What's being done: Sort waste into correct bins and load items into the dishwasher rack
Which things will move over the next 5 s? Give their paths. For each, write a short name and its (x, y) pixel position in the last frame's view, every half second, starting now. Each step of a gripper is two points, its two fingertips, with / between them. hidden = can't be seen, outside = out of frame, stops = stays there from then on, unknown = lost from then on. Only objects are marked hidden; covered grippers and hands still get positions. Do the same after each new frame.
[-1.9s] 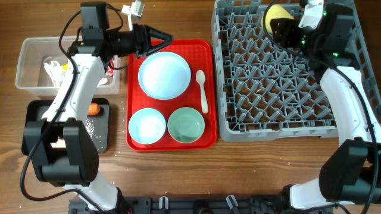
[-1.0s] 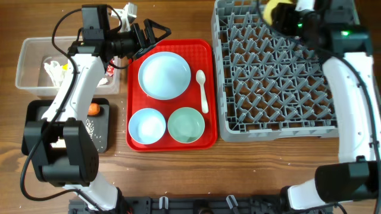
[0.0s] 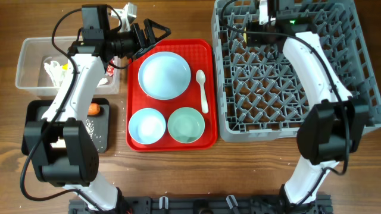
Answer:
yellow cup: (255, 37) (252, 43) (250, 46) (249, 46) (249, 45) (249, 45) (248, 43) hidden hidden hidden hidden
robot's left gripper: (155, 43)/(169, 32) (155, 43)/(170, 32) (155, 43)/(170, 32) (155, 43)/(170, 32) (155, 43)/(169, 32) (155, 43)/(169, 32) (155, 43)/(170, 32) (155, 43)/(170, 32) (155, 43)/(170, 32) (115, 50)/(140, 34) (97, 58)/(125, 42)
robot's right gripper: (248, 35)/(268, 32) (247, 41)/(265, 38) (244, 43)/(266, 39) (246, 34)/(270, 30) (255, 33)/(255, 33) (256, 35)/(256, 35) (247, 35)/(249, 35) (242, 36)/(247, 36) (216, 59)/(222, 58) (216, 54)/(226, 52) (217, 54)/(223, 53)

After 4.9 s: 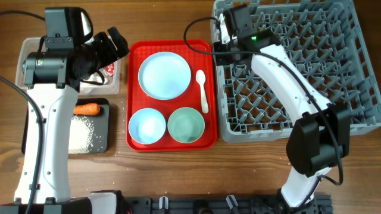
robot's right gripper: (217, 54)/(224, 53) (216, 55)/(222, 54) (216, 53)/(221, 53) (212, 52)/(224, 51) (213, 49)/(230, 46) (193, 111)/(205, 102) (194, 114)/(203, 103) (188, 121)/(204, 100) (186, 115)/(200, 96) (183, 110)/(197, 91) (185, 117)/(194, 100)

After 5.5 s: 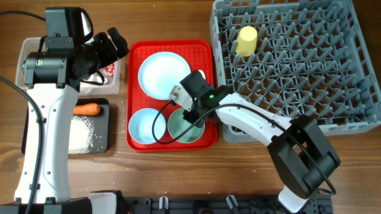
green bowl: (186, 125) (182, 118) (242, 64) (306, 15) (312, 30) (305, 32) (298, 32) (287, 34) (286, 34) stops
robot's right gripper: (189, 115)/(192, 110) (188, 105)/(188, 105) (233, 41)/(233, 40) (328, 9)/(328, 9) (319, 21)/(319, 20) (297, 30)/(310, 15) (289, 24)/(302, 9) (285, 33)/(302, 17) (297, 20)/(318, 8) (316, 39)/(351, 27) (210, 60)/(234, 58)

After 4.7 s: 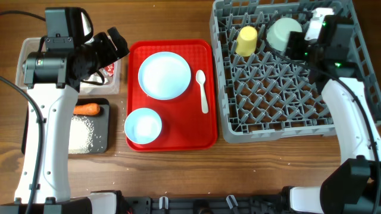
light blue bowl: (143, 126) (143, 127) (142, 130) (142, 131) (142, 131) (150, 128) (157, 126) (157, 126) (159, 125) stops
robot's right gripper: (283, 37)/(305, 39) (180, 84)/(203, 80) (157, 114)/(175, 109) (154, 106)/(174, 100) (143, 116)/(160, 107) (150, 127)/(157, 124) (150, 125)/(157, 122) (157, 114)/(166, 110) (163, 118)/(172, 115) (162, 109)/(172, 104) (167, 116)/(177, 112)

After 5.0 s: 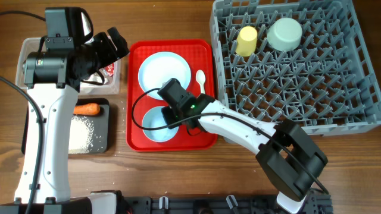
light blue bowl: (160, 124) (160, 124) (160, 124) (158, 122) (158, 122) (158, 122) (166, 112) (236, 76) (324, 47) (324, 52) (317, 55)
robot's right gripper: (167, 116)/(177, 112) (168, 118)/(178, 114) (171, 117)/(175, 115) (172, 116)/(174, 115) (171, 117)/(175, 115) (171, 117)/(174, 115) (175, 115)/(176, 115) (267, 63)/(267, 63) (349, 44)/(349, 44) (334, 44)/(334, 44) (324, 47)/(324, 47)

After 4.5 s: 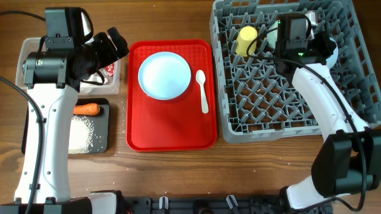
light blue bowl: (324, 52) (317, 55) (309, 57) (301, 62) (293, 68) (286, 73) (284, 77) hidden (283, 78) stops
robot's right gripper: (334, 44)/(334, 44) (324, 47)/(324, 47) (311, 44)/(311, 44) (298, 47)/(300, 44) (287, 54)/(300, 39) (261, 72)/(281, 54) (240, 75)/(267, 63) (199, 75)/(223, 69) (183, 94)/(199, 92) (185, 97)/(204, 94) (188, 78)/(204, 77)

